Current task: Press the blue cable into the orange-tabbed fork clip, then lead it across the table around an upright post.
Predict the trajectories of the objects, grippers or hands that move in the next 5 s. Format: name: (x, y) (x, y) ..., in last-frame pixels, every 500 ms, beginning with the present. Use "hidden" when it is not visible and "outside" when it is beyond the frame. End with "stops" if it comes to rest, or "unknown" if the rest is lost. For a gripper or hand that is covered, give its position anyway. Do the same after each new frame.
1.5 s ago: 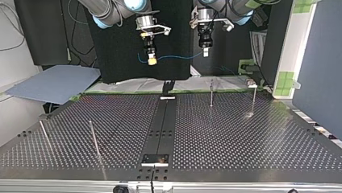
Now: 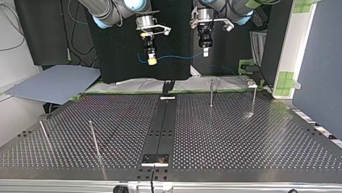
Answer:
blue cable: (188, 58) (188, 58) (188, 58) (188, 58) (188, 58) (188, 58) (188, 56) (190, 54) (191, 59) (194, 63) (198, 66)
robot's left gripper: (206, 56) (206, 56) (206, 56) (206, 56) (206, 56) (206, 56) (206, 53) (204, 51) (204, 59) (216, 58) (222, 64)
robot's right gripper: (153, 61) (153, 61) (153, 61) (153, 61) (153, 61) (153, 61) (155, 61) (156, 55) (154, 56) (158, 67) (164, 70)

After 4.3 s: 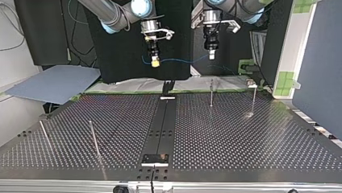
blue cable: (192, 62) (197, 64) (200, 68) (201, 70) (198, 75) (196, 79) (194, 80) (193, 80) (192, 82) (191, 85) (190, 86)
robot's left gripper: (212, 58) (220, 60) (227, 70) (228, 72) (224, 75) (223, 80) (222, 81) (222, 83) (222, 84) (224, 91) (226, 92)
robot's right gripper: (156, 63) (163, 69) (165, 69) (165, 68) (163, 74) (157, 77) (155, 77) (153, 76) (150, 78) (149, 79) (145, 83)

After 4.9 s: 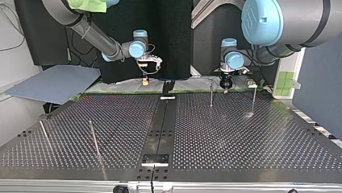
robot's left gripper: (226, 92) (227, 93) (226, 93) (228, 86) (224, 82) (222, 75) (217, 72) (222, 77) (222, 74) stops
robot's right gripper: (146, 82) (139, 87) (136, 88) (137, 88) (138, 87) (139, 87) stops

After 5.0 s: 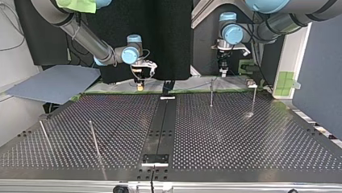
robot's left gripper: (223, 74) (217, 74) (215, 74) (215, 74) (206, 75) (201, 82) (201, 84) (201, 88) stops

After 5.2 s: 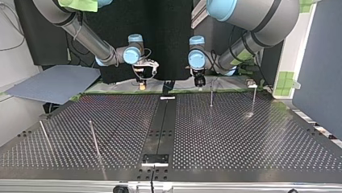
blue cable: (189, 87) (189, 87) (188, 90) (186, 95) (185, 100) (184, 106) (180, 113) (176, 119) (167, 126) (157, 135) (145, 133)
robot's left gripper: (201, 90) (199, 89) (193, 93) (192, 97) (190, 104) (189, 109) (187, 118) (180, 123) (169, 133) (158, 142) (145, 140)
robot's right gripper: (143, 86) (143, 85) (139, 91) (136, 100) (135, 103) (132, 113) (123, 122) (111, 127) (98, 133) (75, 141) (47, 141)

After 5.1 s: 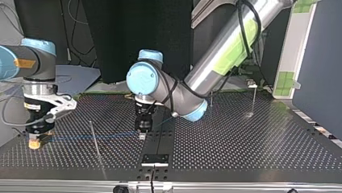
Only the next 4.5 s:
blue cable: (143, 133) (137, 132) (140, 130) (142, 126) (145, 120) stops
robot's left gripper: (143, 139) (130, 140) (126, 143) (130, 132) (132, 130) stops
robot's right gripper: (40, 141) (31, 140) (34, 136) (57, 120) (79, 105) (85, 102) (86, 101) (87, 100) (86, 99) (84, 93)

